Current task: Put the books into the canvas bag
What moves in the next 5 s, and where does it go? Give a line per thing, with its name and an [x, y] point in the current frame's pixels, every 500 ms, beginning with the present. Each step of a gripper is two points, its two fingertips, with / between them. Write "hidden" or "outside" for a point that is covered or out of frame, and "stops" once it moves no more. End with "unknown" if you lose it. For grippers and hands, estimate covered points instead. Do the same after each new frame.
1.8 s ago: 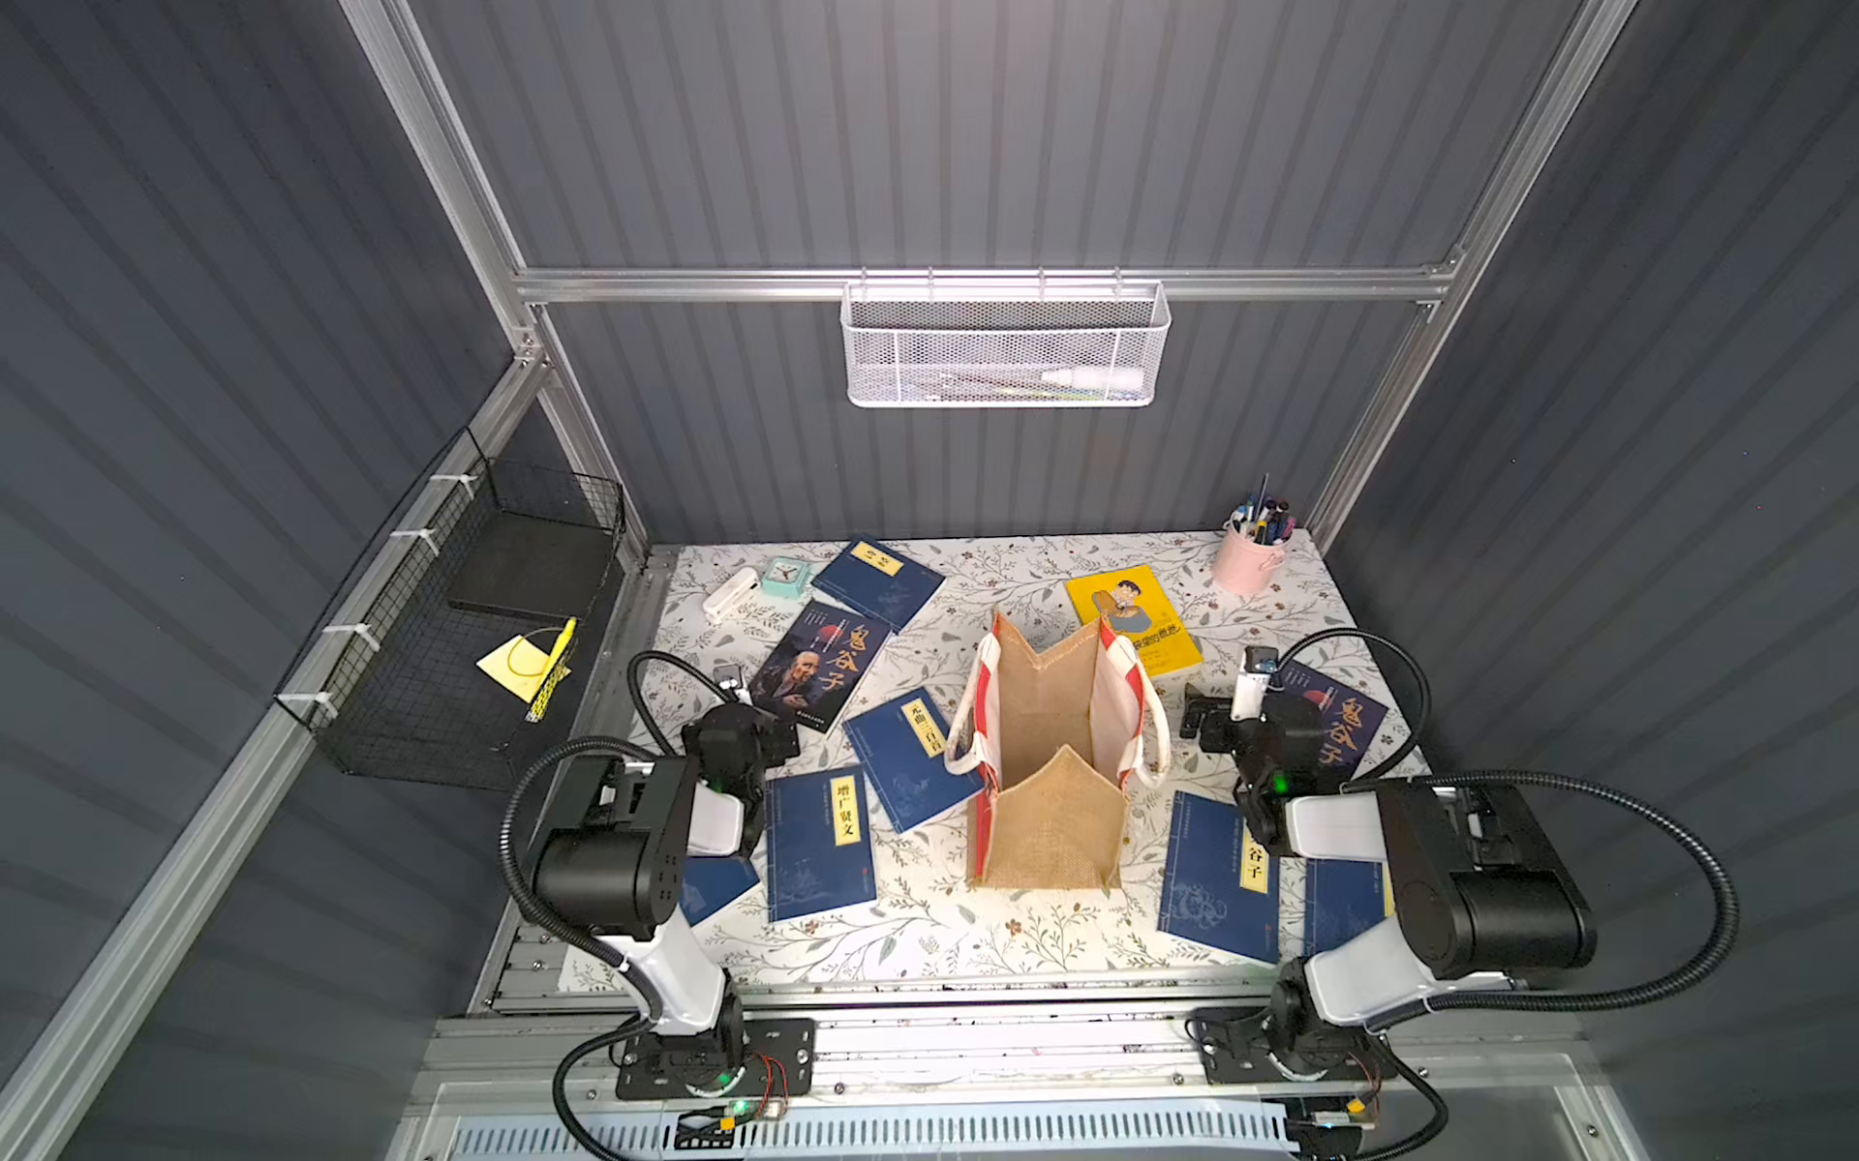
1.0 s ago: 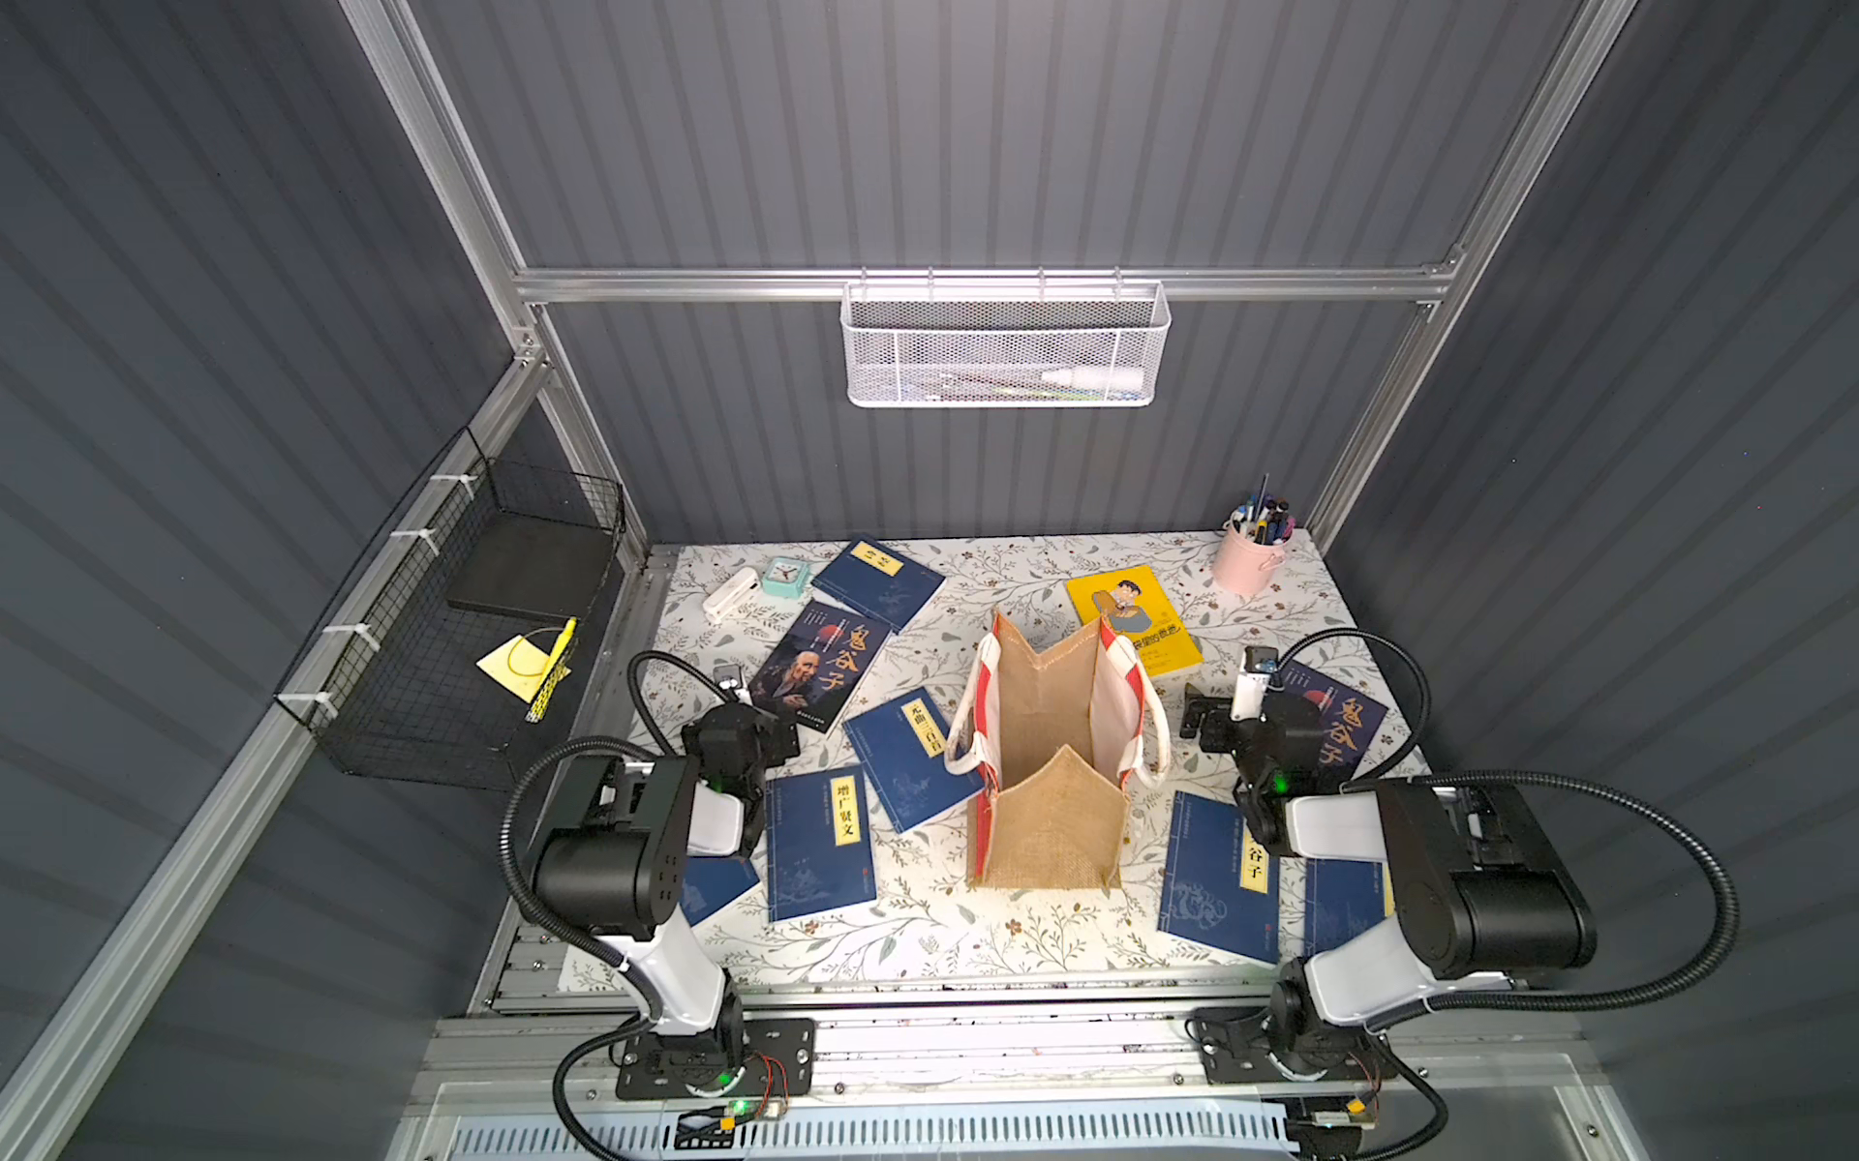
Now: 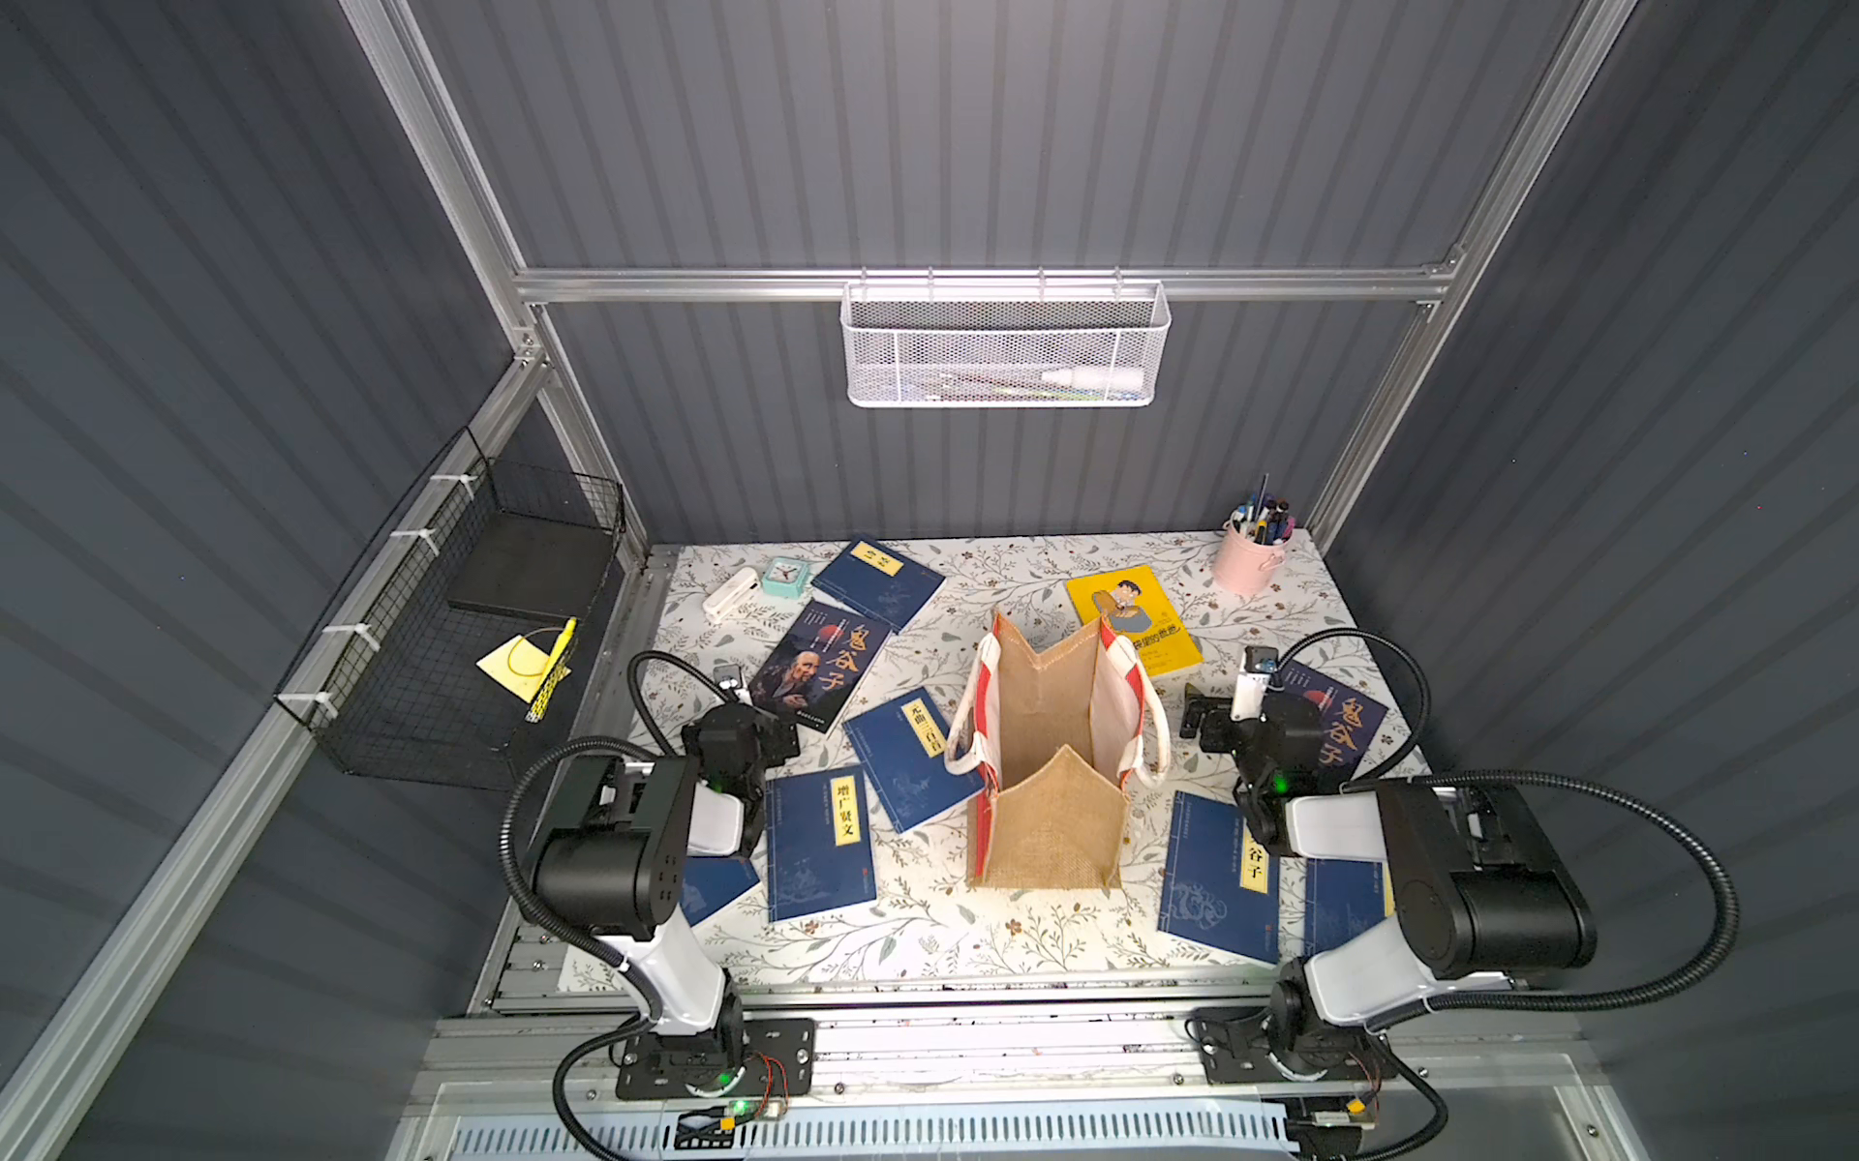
tan canvas bag with red sides: [1051, 755] [1051, 755] [1051, 755] [1052, 746] [1053, 713] [1047, 679] [1032, 668] [1031, 659] [1031, 659] [1034, 651] [1042, 642]
blue book with yellow label: [819, 842] [819, 842] [819, 842] [819, 842] [819, 842] [819, 842] [819, 842] [819, 842] [819, 842] [824, 836] [857, 828]
left gripper: [796, 729]/[796, 749] [841, 671]/[838, 694] [903, 627]/[896, 654] [1010, 665]/[999, 689] [995, 667]/[987, 687] [977, 641]/[969, 663] [927, 622]/[924, 651] [861, 759]/[856, 788] [813, 783]/[805, 814] [824, 792]/[804, 826] [844, 798]/[810, 841]
right gripper: [1185, 697]/[1179, 731] [1176, 664]/[1176, 703] [1159, 646]/[1166, 688] [1114, 685]/[1123, 714] [1094, 631]/[1099, 653] [1063, 594]/[1073, 620] [1044, 636]/[1058, 678] [951, 798]/[968, 837] [898, 837]/[915, 875] [878, 804]/[890, 836] [888, 815]/[897, 844]

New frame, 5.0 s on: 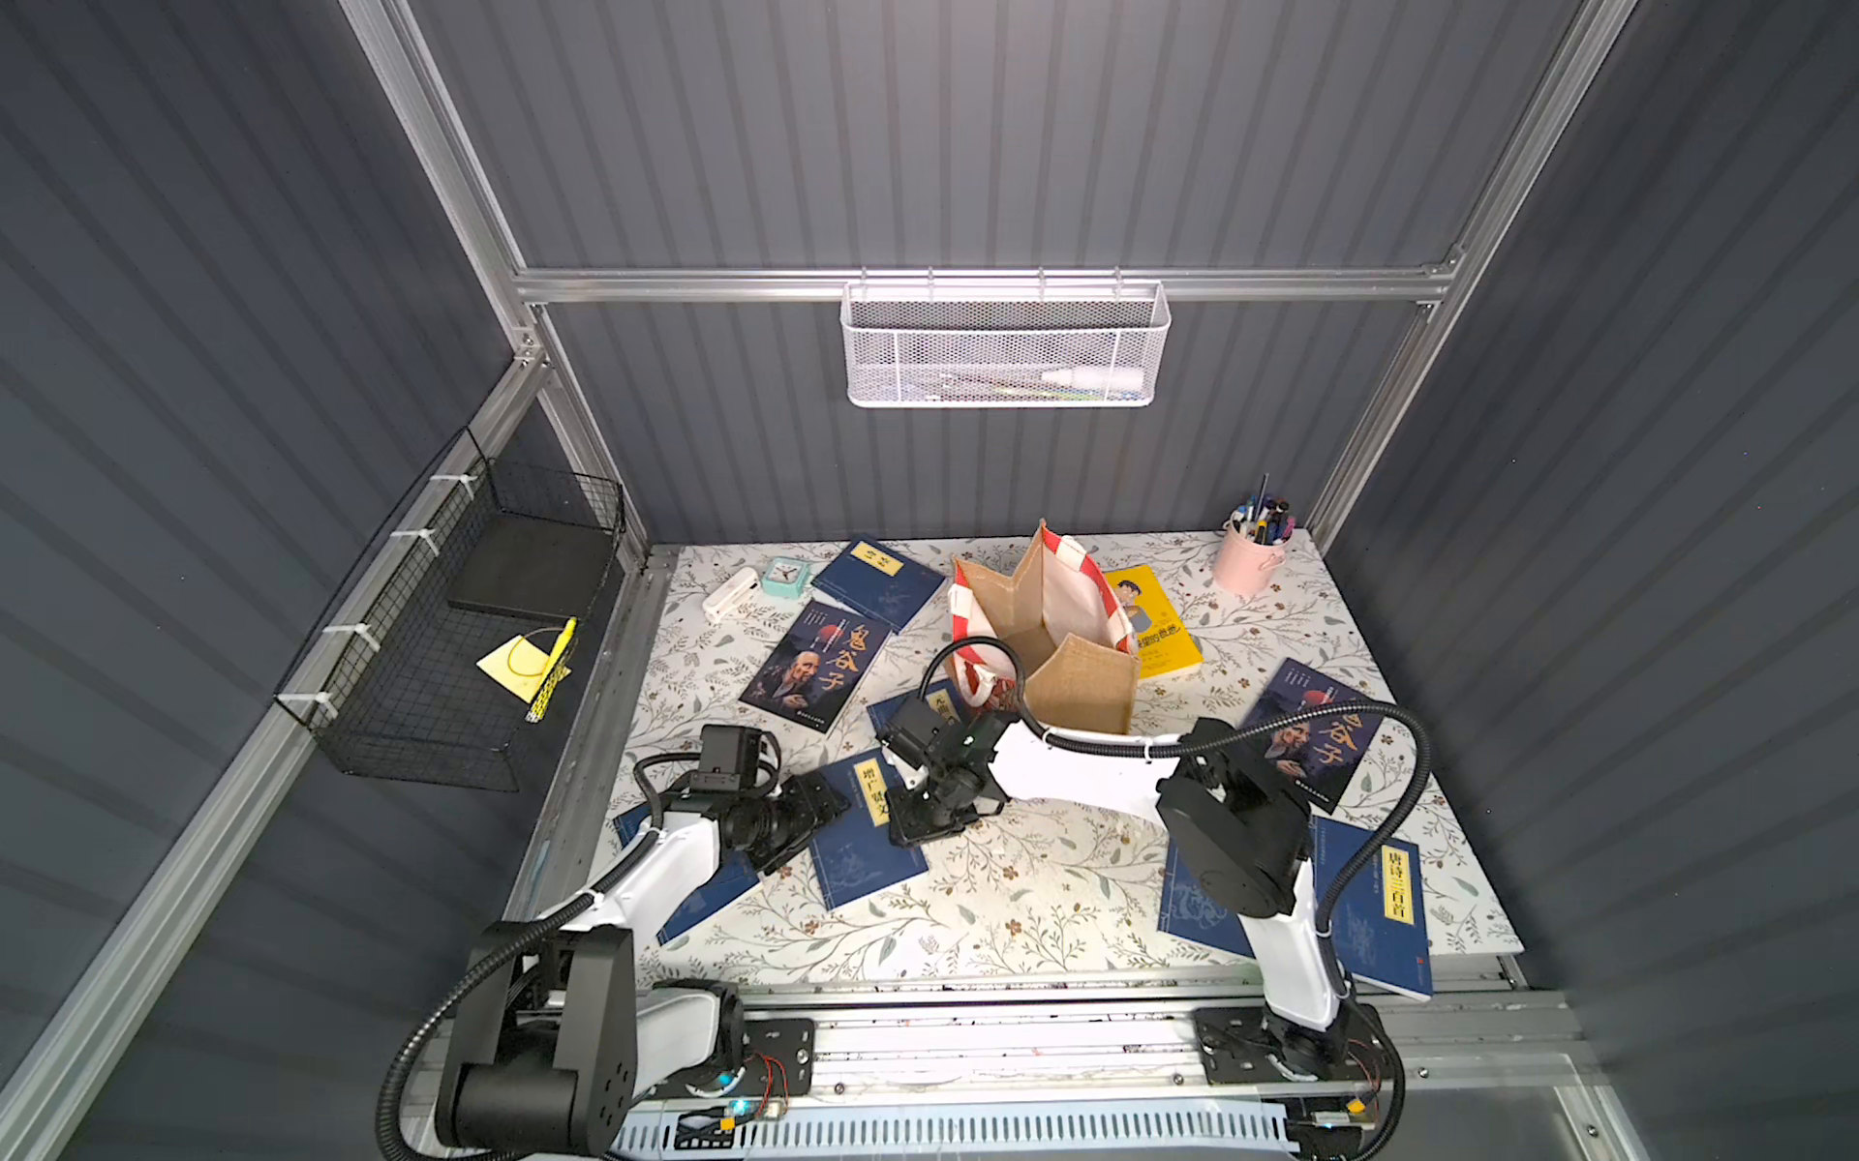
tan canvas bag with red sides: [1043, 641] [1053, 635] [1062, 633] [1069, 636] [1068, 645] [1067, 654] [1066, 659] [1069, 669] [1054, 704] stops
blue book with yellow label: [860, 827] [866, 823] [867, 815] [861, 807] [854, 757] [850, 694] [873, 634] [935, 586] [968, 552] [1008, 566] [1057, 615]
left gripper: [845, 798]/[810, 842] [852, 813]/[819, 852] [858, 814]/[826, 850] [858, 808]/[831, 840] [852, 763]/[831, 791] [850, 705]/[831, 732] [873, 647]/[856, 673] [935, 599]/[918, 624] [966, 569]/[951, 594] [1004, 583]/[992, 608] [1051, 630]/[1043, 653]
right gripper: [889, 816]/[898, 845] [905, 809]/[914, 836] [910, 808]/[917, 834] [902, 813]/[908, 840] [958, 750]/[964, 781] [1033, 668]/[1041, 701] [1097, 614]/[1104, 646] [1139, 623]/[1143, 646] [1111, 673]/[1118, 692] [1103, 685]/[1111, 703] [1115, 676]/[1124, 694]

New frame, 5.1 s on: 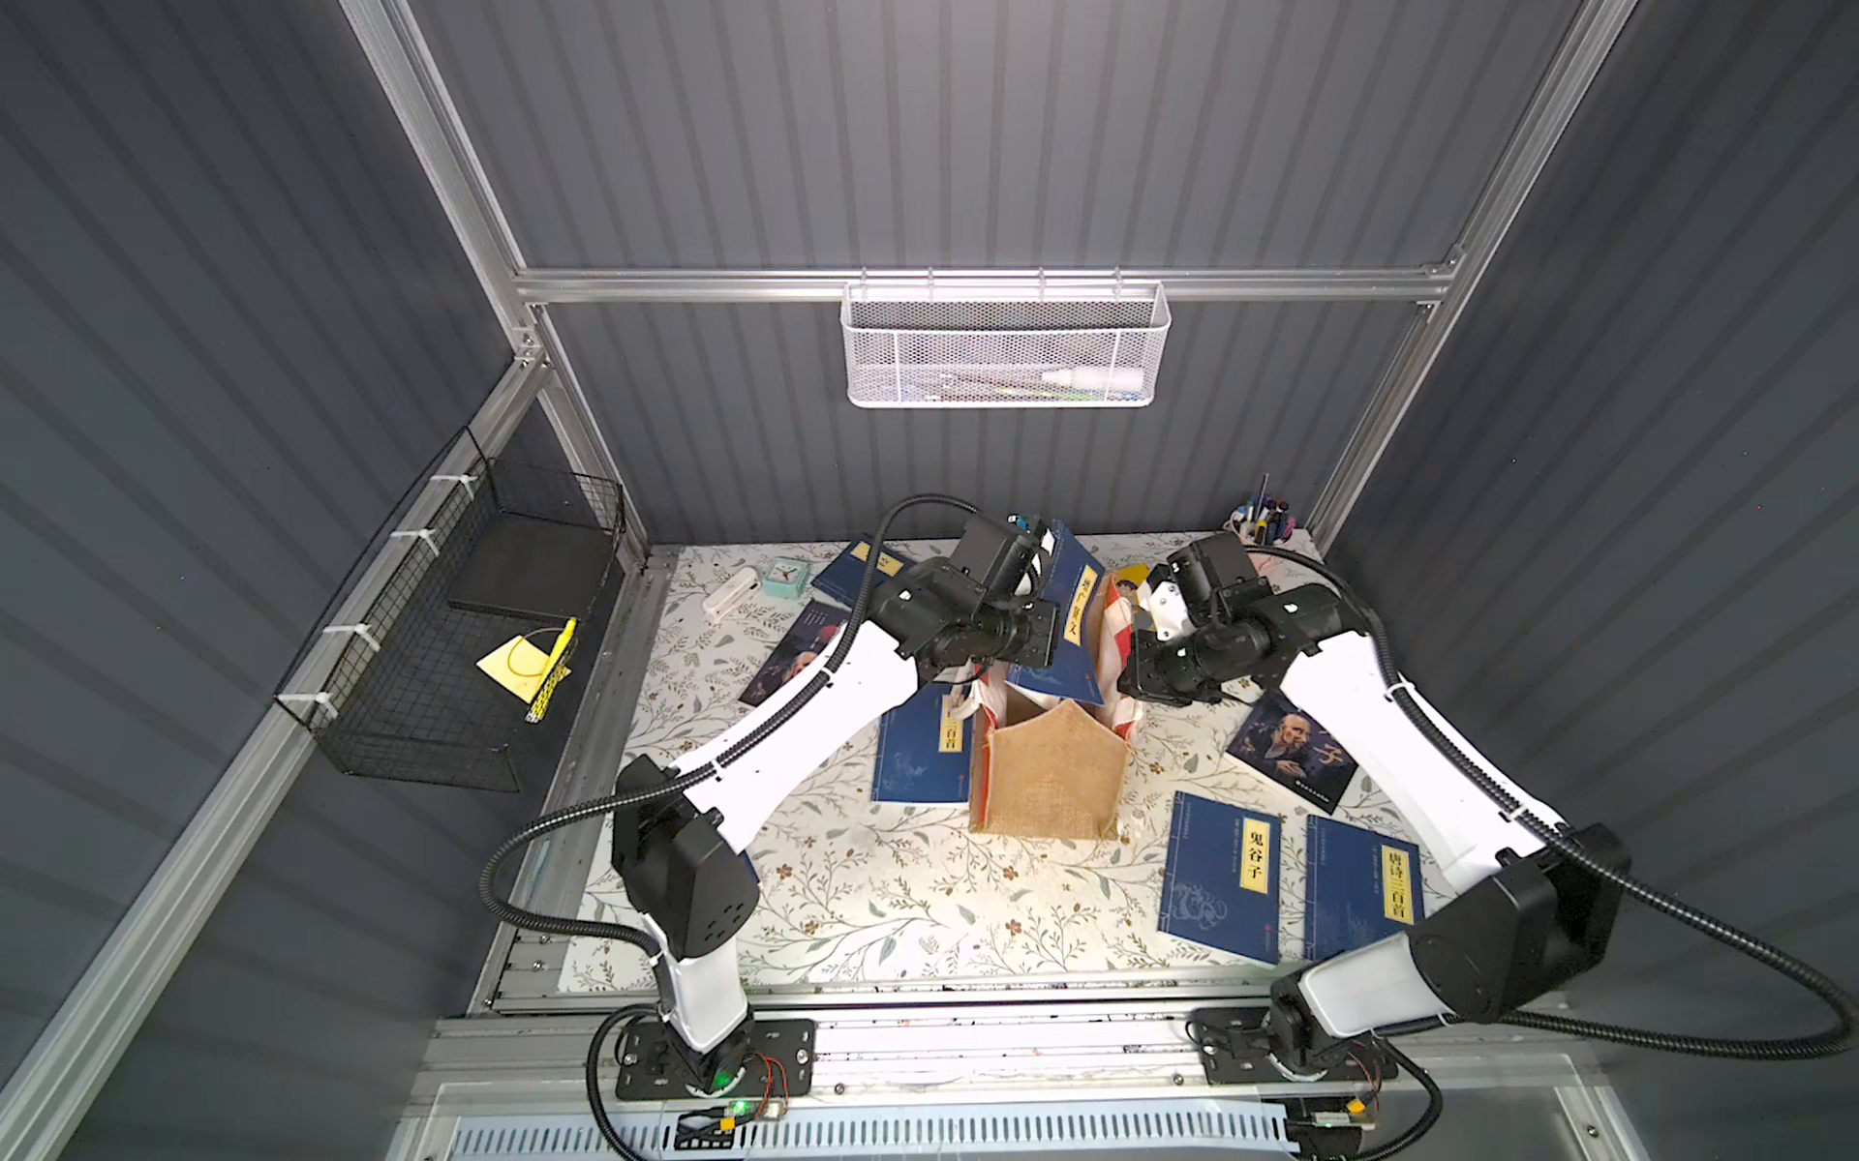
tan canvas bag with red sides: [1049, 717] [1050, 717] [1051, 716] [1048, 711] [1046, 711] [1053, 711] [1059, 707] [1060, 705] [1060, 705] [1062, 700] [1081, 688]
blue book with yellow label: [1060, 615] hidden hidden hidden hidden [1057, 705] [1059, 703] [1060, 702] [1060, 702] hidden [1078, 679]
left gripper: [1054, 627]/[1046, 650] [1062, 672]/[1049, 688] [1062, 702]/[1048, 713] [1054, 705]/[1039, 716] [1063, 703]/[1046, 715] [1070, 704]/[1041, 718] [1052, 636]/[1035, 660] [977, 599]/[970, 632] [863, 669]/[845, 700] [845, 725]/[812, 758] [875, 742]/[835, 771]
right gripper: [1121, 676]/[1130, 694] [1123, 682]/[1132, 699] [1122, 686]/[1130, 702] [1115, 688]/[1124, 703] [1113, 690]/[1122, 705] [1132, 689]/[1141, 703] [1145, 663]/[1154, 679] [1109, 650]/[1119, 681] [960, 727]/[975, 765] [912, 743]/[926, 779] [933, 726]/[942, 761]

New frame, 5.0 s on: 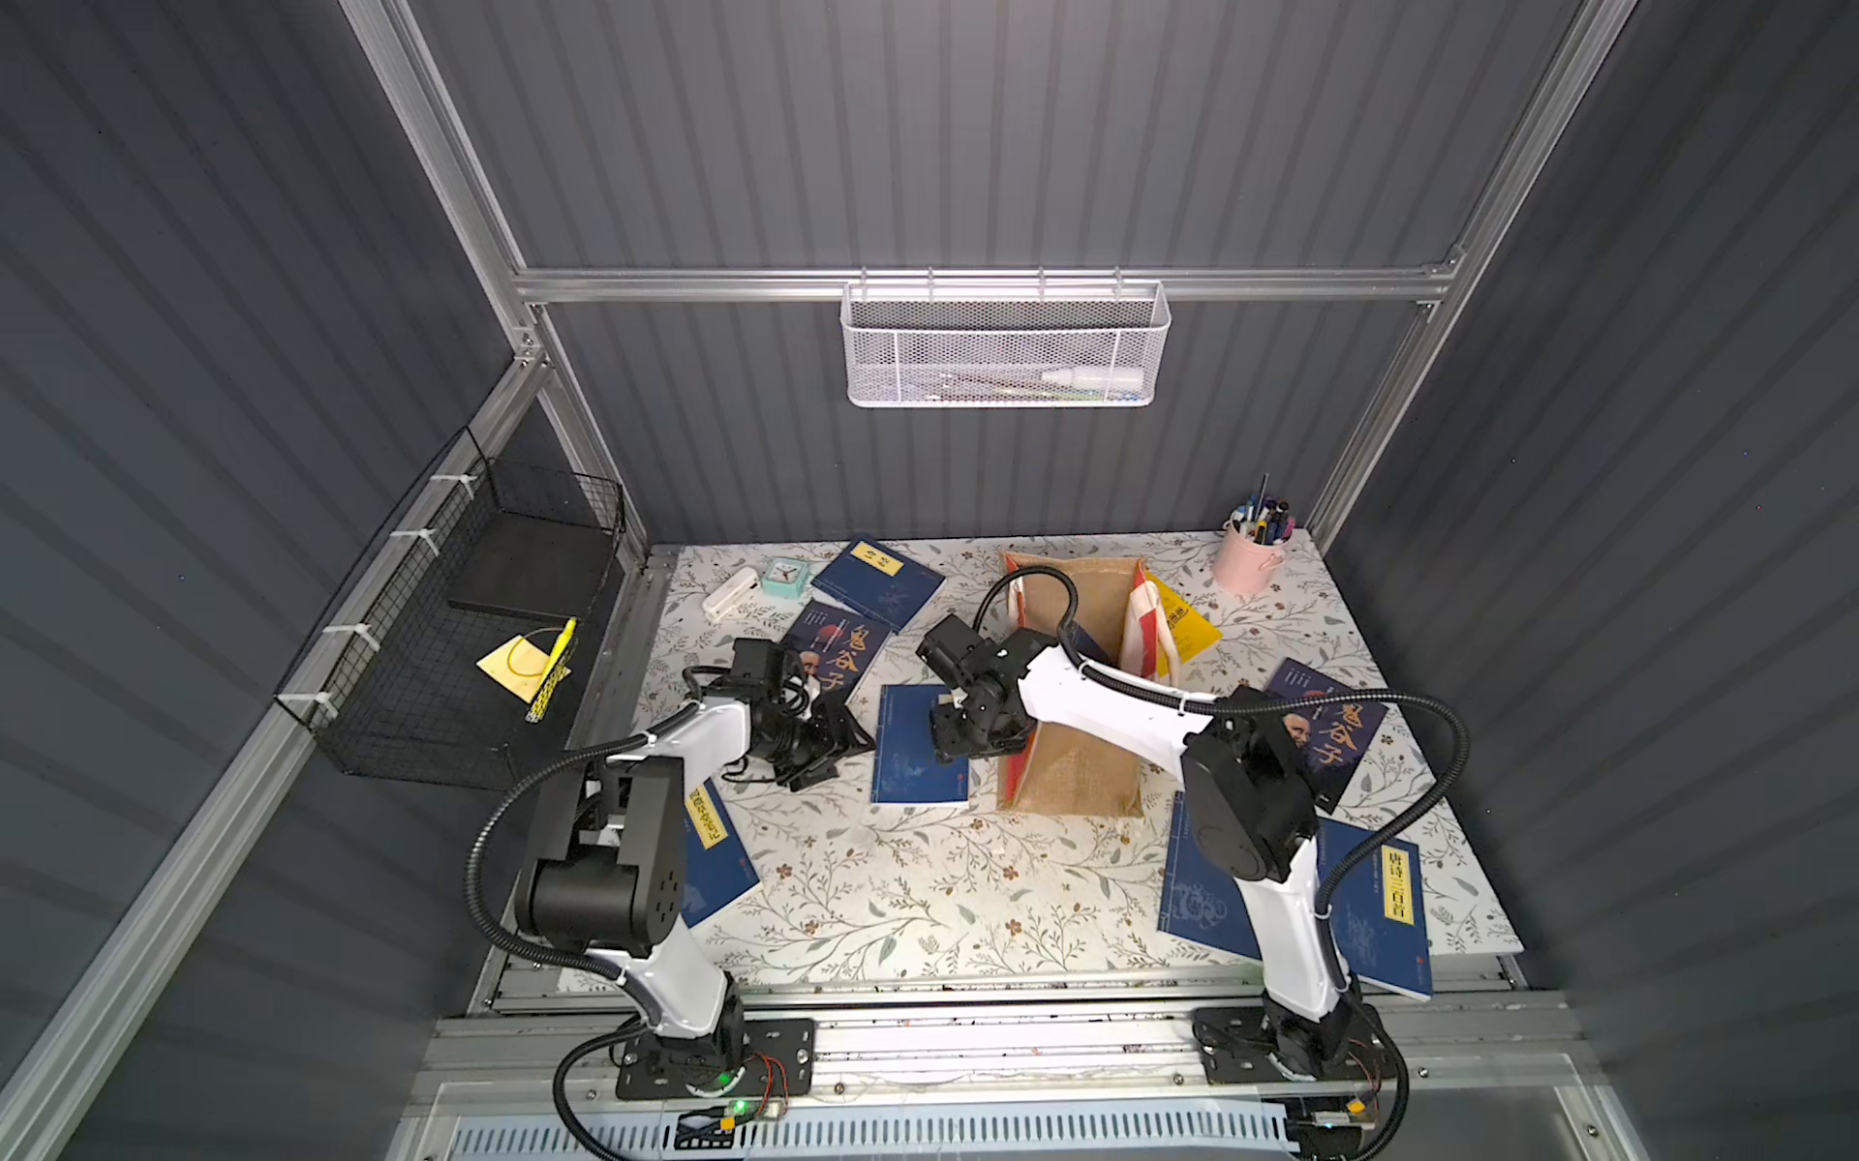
blue book with yellow label: [921, 743] [921, 743] [921, 743] [923, 743] [922, 745] [911, 750] [904, 752] [905, 748] [900, 718] [889, 672] [893, 628]
left gripper: [874, 743]/[834, 772] [889, 729]/[853, 760] [899, 723]/[866, 755] [896, 727]/[866, 757] [893, 735]/[866, 762] [890, 737]/[860, 763] [885, 729]/[857, 756] [890, 738]/[862, 763] [888, 721]/[862, 744] [877, 678]/[856, 703] [880, 636]/[862, 661]
right gripper: [932, 726]/[941, 760] [940, 730]/[951, 765] [941, 731]/[953, 766] [950, 731]/[960, 766] [953, 733]/[961, 768] [949, 736]/[958, 769] [945, 735]/[954, 767] [946, 734]/[955, 766] [981, 700]/[989, 732] [1038, 641]/[1045, 675] [1106, 605]/[1112, 639]

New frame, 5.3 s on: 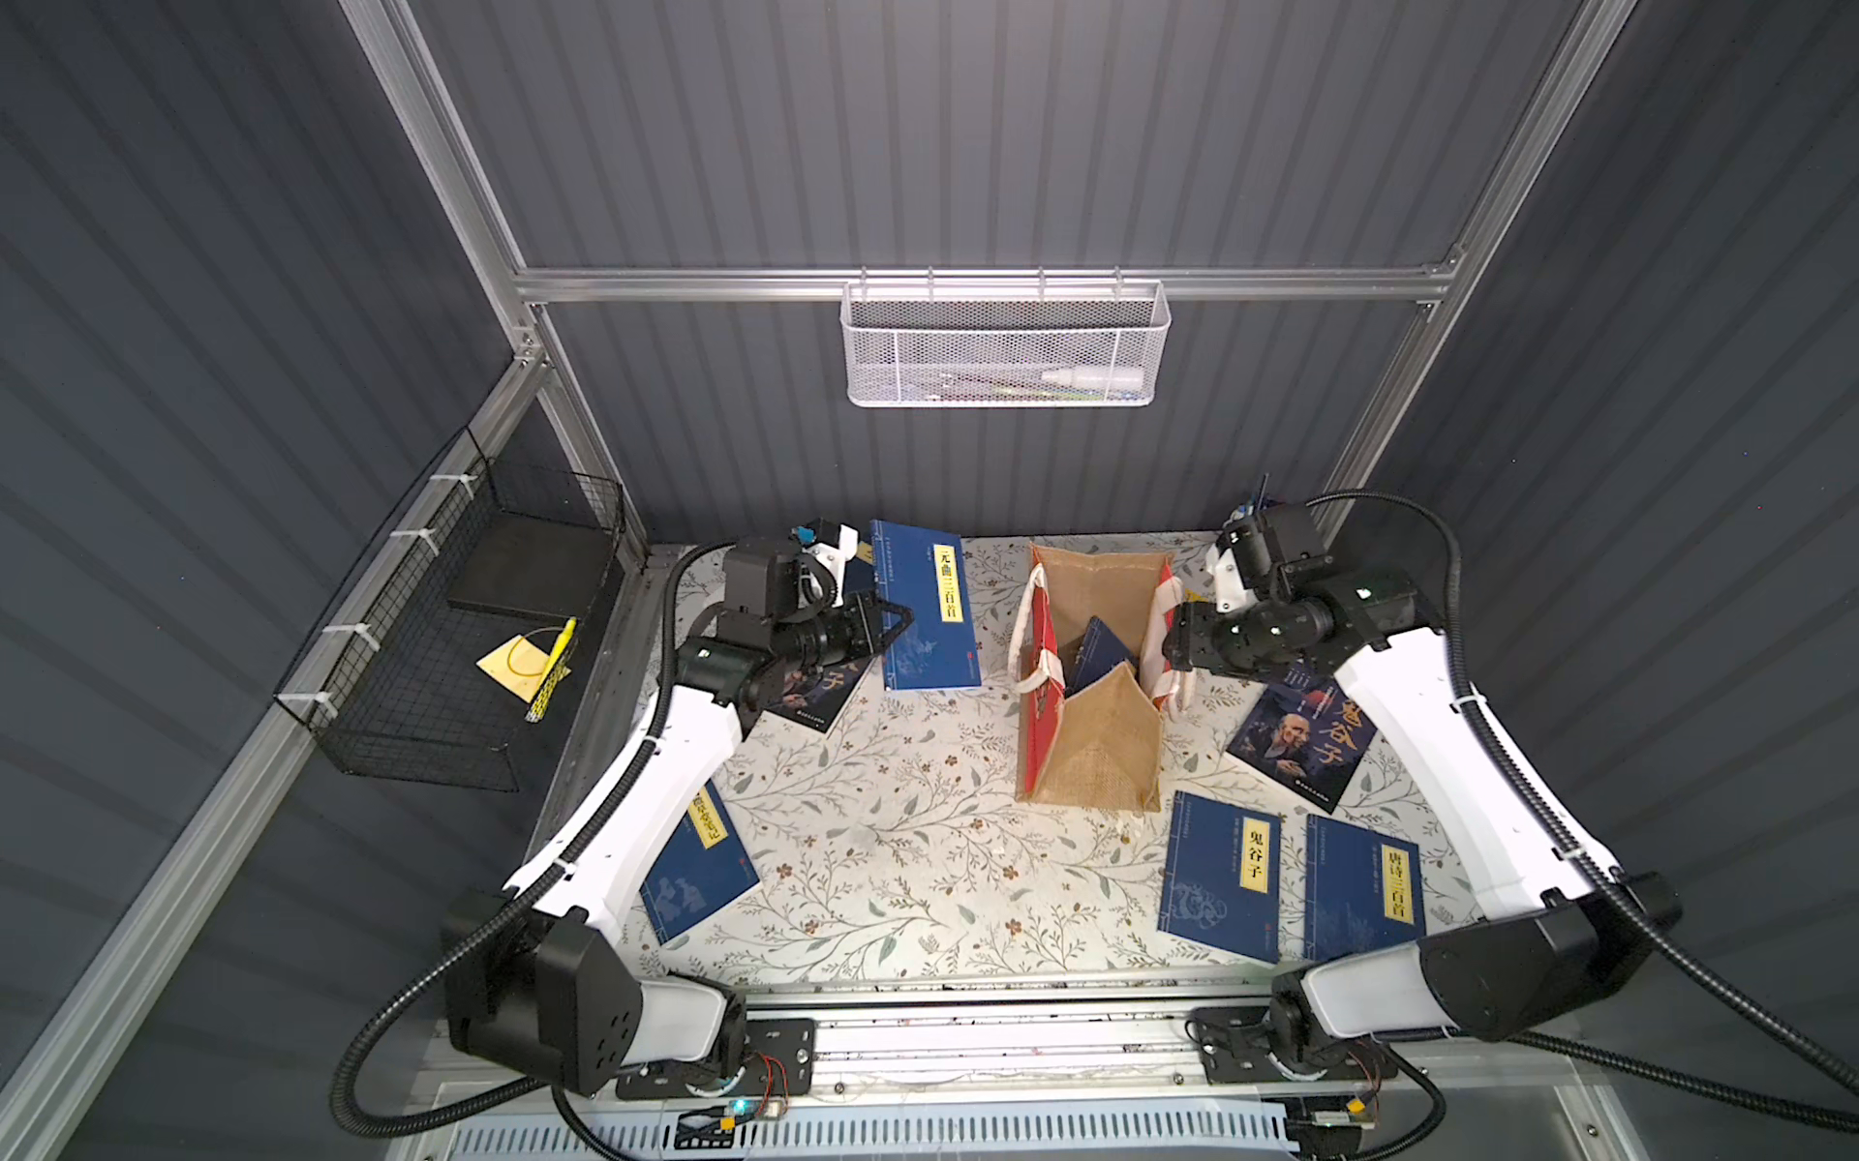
tan canvas bag with red sides: [1095, 682] [1072, 689] [1034, 702] [1034, 708] [1032, 709] [1022, 710] [1013, 711] [1005, 713] [1000, 711] [997, 687] [984, 661]
blue book with yellow label: [1095, 676] [1078, 687] [1049, 705] [1049, 705] [1049, 706] [1046, 711] [1035, 716] hidden hidden hidden hidden
blue book with yellow label: [927, 607] [920, 578] [946, 538] [1030, 570] [1031, 621] [1026, 646] [1026, 674] [1015, 696] [1006, 705] [999, 689] [985, 673]
left gripper: [912, 612]/[892, 636] [908, 586]/[887, 613] [938, 549]/[918, 578] [1020, 577]/[1004, 600] [1017, 623]/[1006, 647] [1011, 645]/[1000, 667] [1018, 673]/[1002, 692] [1017, 689]/[992, 707] [1011, 685]/[980, 705] [1005, 641]/[987, 668] [998, 656]/[972, 677]
right gripper: [1168, 630]/[1173, 662] [1105, 675]/[1117, 695] [1060, 682]/[1074, 703] [1096, 671]/[1107, 692] [1089, 665]/[1101, 685] [1092, 652]/[1104, 672] [1086, 659]/[1097, 678] [1076, 656]/[1087, 673] [1072, 651]/[1084, 668] [1051, 620]/[1062, 638] [1034, 575]/[1046, 594]

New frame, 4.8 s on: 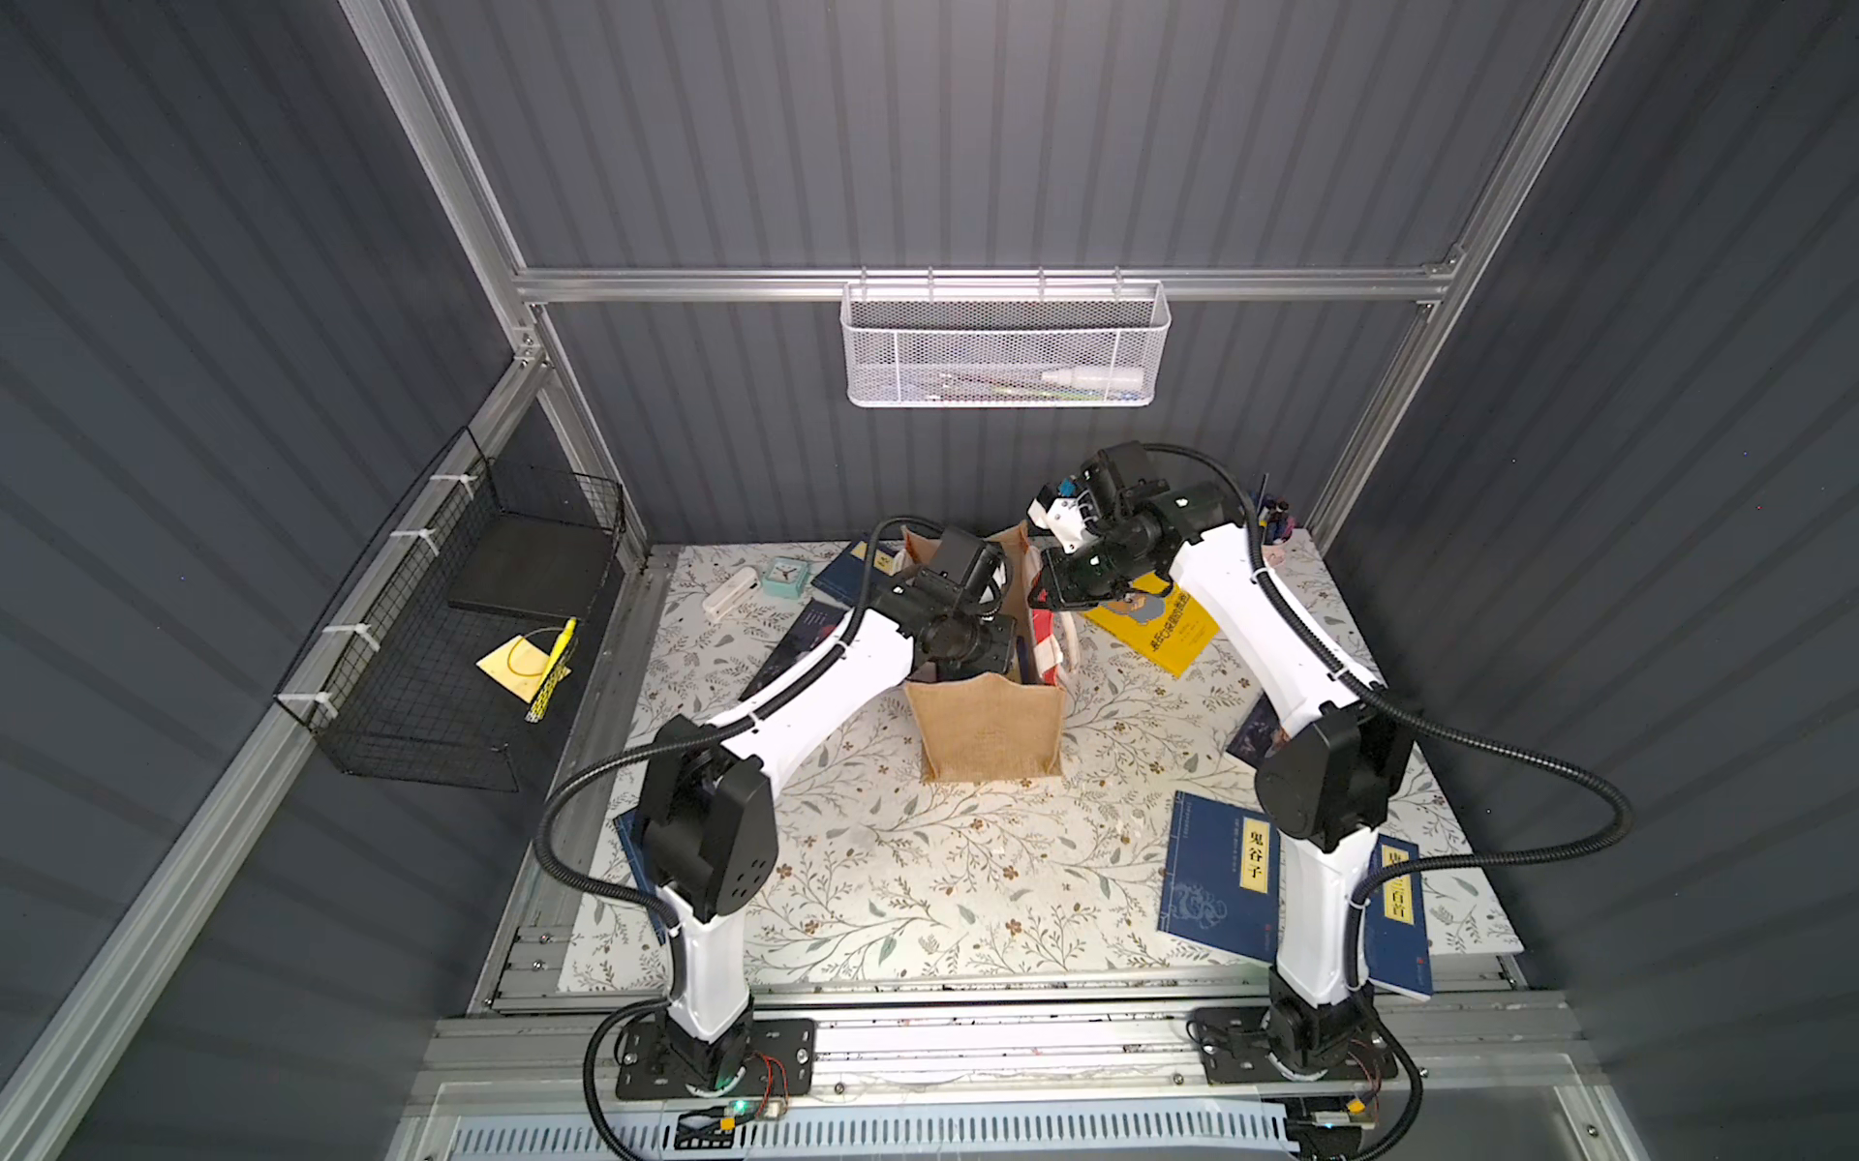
blue book with yellow label: [686, 856] [686, 856] [686, 856] [686, 856] [686, 856] [686, 856] [686, 856] [720, 829] [751, 798] [779, 795] [828, 784]
left gripper: [1005, 659]/[979, 679] [985, 650]/[959, 673] [927, 638]/[917, 669] [857, 742]/[842, 774] [770, 813]/[747, 842] [717, 821]/[688, 862] [680, 827]/[656, 865] [707, 793]/[679, 844] [739, 769]/[707, 827] [762, 765]/[727, 820] [816, 755]/[779, 804]
right gripper: [1031, 589]/[1043, 607] [1040, 546]/[1051, 569] [1021, 582]/[1039, 612] [926, 664]/[951, 695] [842, 749]/[866, 781] [790, 789]/[810, 821] [758, 816]/[770, 845] [763, 806]/[772, 835] [798, 790]/[806, 817] [828, 805]/[836, 831] [866, 816]/[874, 845]

